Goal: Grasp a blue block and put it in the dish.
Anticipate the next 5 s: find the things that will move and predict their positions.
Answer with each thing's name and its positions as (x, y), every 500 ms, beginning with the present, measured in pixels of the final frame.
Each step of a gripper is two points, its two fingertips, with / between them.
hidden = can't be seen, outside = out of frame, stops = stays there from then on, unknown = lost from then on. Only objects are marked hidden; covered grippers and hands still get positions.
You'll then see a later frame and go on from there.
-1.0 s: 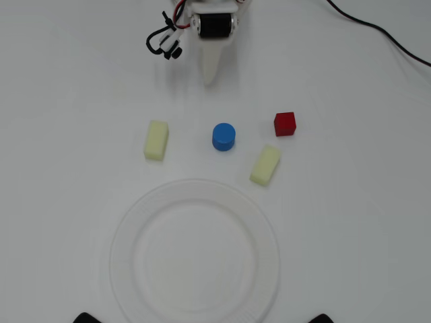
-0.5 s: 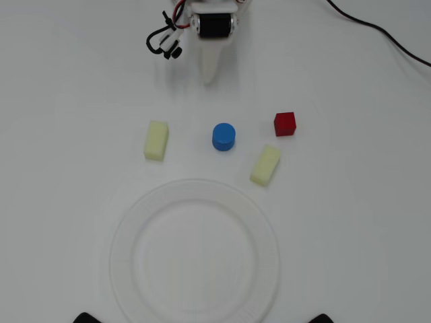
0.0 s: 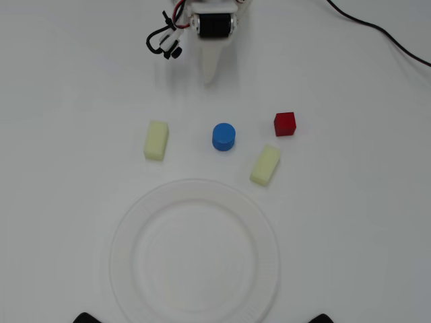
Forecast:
blue cylindrical block: (224, 137) (224, 137) (224, 137) (224, 137) (224, 137) (204, 160) (197, 208) (198, 242) (197, 255) (194, 265) (192, 274)
white robot gripper: (208, 83)/(207, 81) (217, 74)/(215, 72) (237, 110)/(232, 100) (236, 149)/(228, 123) (230, 155)/(224, 131) (208, 177)/(205, 154) (201, 225)/(199, 201) (203, 259)/(199, 234) (199, 265)/(196, 234) (188, 257)/(188, 214) (180, 236)/(182, 186)

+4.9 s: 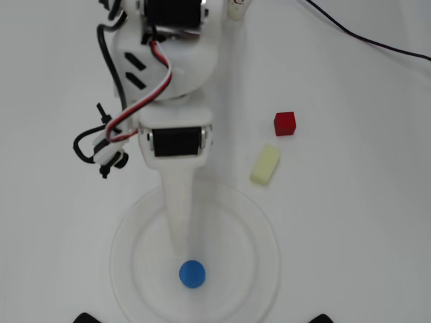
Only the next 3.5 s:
white robot gripper: (180, 251)/(181, 199) (183, 174)/(184, 137) (211, 116)/(198, 86) (223, 101)/(208, 80) (215, 95)/(210, 87) (212, 84)/(211, 81) stops

